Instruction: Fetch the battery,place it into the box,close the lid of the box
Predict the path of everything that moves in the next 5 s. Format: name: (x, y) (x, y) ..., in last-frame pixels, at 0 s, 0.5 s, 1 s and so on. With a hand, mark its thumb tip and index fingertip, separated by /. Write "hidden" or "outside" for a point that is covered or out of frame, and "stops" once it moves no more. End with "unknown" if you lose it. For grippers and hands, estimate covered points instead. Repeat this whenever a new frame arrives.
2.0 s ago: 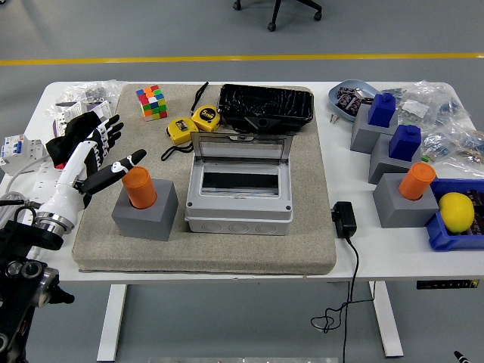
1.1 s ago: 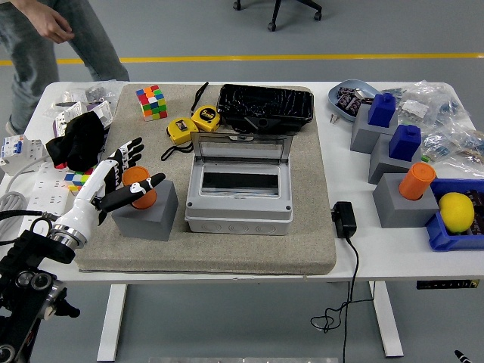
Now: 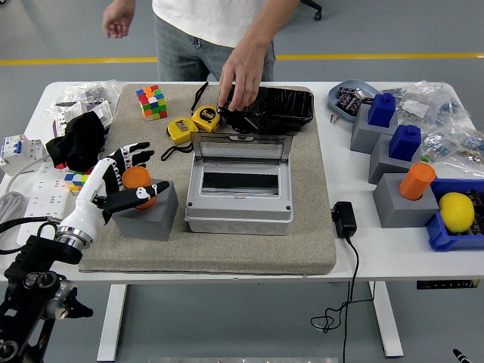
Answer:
orange cylindrical battery: (139, 188) (139, 188) (139, 188) (139, 188) (134, 187) (130, 185) (129, 159) (195, 162) (241, 191) (251, 186) (245, 174)
left robot hand: (168, 184)/(149, 144) (172, 184)/(156, 155) (174, 184)/(159, 164) (175, 182)/(158, 177) (172, 177)/(151, 179) (170, 166)/(147, 170) (174, 139)/(148, 143) (252, 165)/(217, 162) (295, 211)/(262, 185) (301, 207)/(270, 178) (295, 190)/(264, 165)
right robot hand: (455, 350)/(482, 361) (455, 349)/(482, 361) (455, 349)/(482, 361) (455, 348)/(482, 361) (455, 346)/(482, 361) (455, 346)/(482, 361) (455, 347)/(482, 361) (456, 345)/(482, 361) (455, 343)/(482, 361) stops
human hand on the left: (128, 27)/(125, 36) (180, 27)/(176, 35) (203, 34)/(199, 41) (204, 39)/(201, 46) (202, 40)/(199, 46) (160, 9)/(154, 18) outside outside outside outside outside
human hand on the right: (221, 105)/(231, 110) (230, 128)/(234, 140) (234, 138)/(236, 154) stops

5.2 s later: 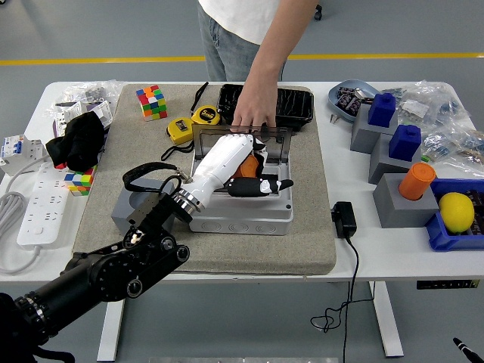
light gray plastic box: (240, 190) (240, 190) (240, 190) (240, 190) (240, 190) (240, 190) (246, 203) (247, 209) stops
tinted transparent box lid: (242, 144) (242, 142) (242, 142) (242, 142) (242, 142) (242, 142) (254, 155) (258, 161) stops
left robot hand: (293, 183)/(262, 160) (286, 178)/(249, 161) (288, 177)/(252, 166) (288, 180)/(256, 169) (294, 188)/(271, 173) (302, 198)/(289, 177) (315, 203)/(293, 195) (280, 103)/(295, 132) (240, 53)/(261, 71) (272, 103)/(266, 87) (289, 154)/(276, 122)
human hand on the right: (234, 137)/(235, 151) (236, 136)/(236, 150) (236, 136)/(236, 150) (236, 136)/(236, 150) (236, 136)/(236, 150) (236, 136)/(235, 150) (248, 141)/(247, 161) (250, 140)/(250, 167) (250, 130)/(250, 168) stops

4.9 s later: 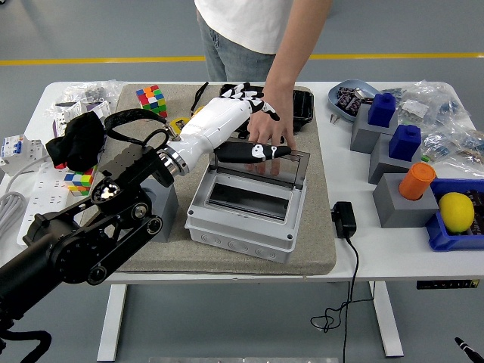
tinted transparent box lid: (259, 160) (259, 160) (257, 165) (253, 179) (250, 190) (248, 196) stops
left robot hand: (290, 150)/(278, 119) (281, 167)/(268, 134) (282, 175)/(259, 154) (287, 193)/(259, 174) (290, 207)/(257, 189) (292, 213)/(257, 195) (262, 136)/(248, 124) (154, 67)/(166, 62) (42, 47)/(57, 41) (57, 76)/(26, 51) (62, 89)/(29, 62)
human hand on the right: (250, 132)/(250, 168) (250, 132)/(250, 168) (250, 132)/(250, 168) (249, 135)/(250, 169) (248, 136)/(249, 169) (247, 136)/(249, 168) (224, 110)/(243, 131) outside outside outside outside

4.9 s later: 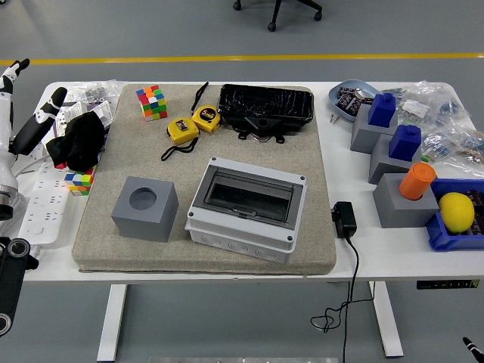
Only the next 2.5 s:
left robot hand: (63, 88)/(28, 61) (58, 91)/(31, 69) (50, 91)/(39, 88) (4, 85)/(37, 88) (1, 90)/(44, 91) (0, 104)/(46, 94)

